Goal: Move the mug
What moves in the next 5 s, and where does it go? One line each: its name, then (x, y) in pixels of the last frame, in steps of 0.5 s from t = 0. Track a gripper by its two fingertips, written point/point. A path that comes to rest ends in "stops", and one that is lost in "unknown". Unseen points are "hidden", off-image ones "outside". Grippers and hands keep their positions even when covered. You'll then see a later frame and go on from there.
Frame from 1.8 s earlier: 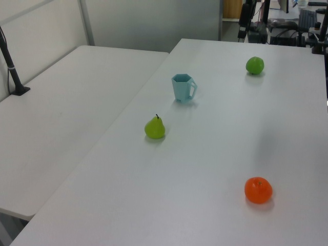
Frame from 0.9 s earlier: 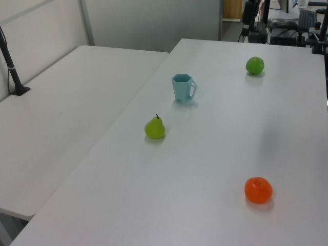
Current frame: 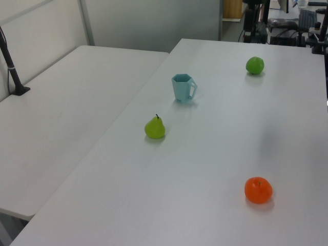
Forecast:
light blue hexagonal mug: (183, 88) (183, 88) (183, 88) (183, 88) (183, 88) (183, 88) (183, 88) (183, 88) (182, 87) (180, 86) (180, 76)
gripper: (251, 37)/(247, 43) (244, 34)/(236, 41) (224, 39)/(211, 45) (209, 51)/(196, 57) (201, 68)/(192, 74) (199, 77)/(191, 84) (198, 84)/(190, 91) (194, 88)/(187, 95) (192, 91)/(189, 95) (192, 91)/(189, 94) (190, 82)/(187, 85)

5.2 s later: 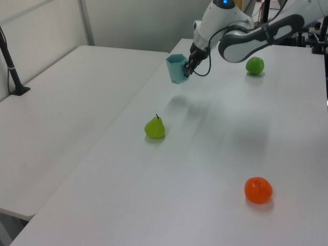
light blue hexagonal mug: (179, 69) (188, 48) (215, 48) (240, 63) (252, 84) (251, 97) (245, 102) (243, 102) (245, 104) stops
gripper: (189, 74)/(186, 76) (200, 52)/(196, 54) (229, 47)/(227, 49) (256, 60)/(257, 63) (267, 82)/(267, 84) (265, 95)/(266, 98) (257, 100)/(257, 103) (258, 103)/(258, 107) (262, 101)/(263, 111) (261, 74)/(260, 85) (260, 38)/(253, 48)

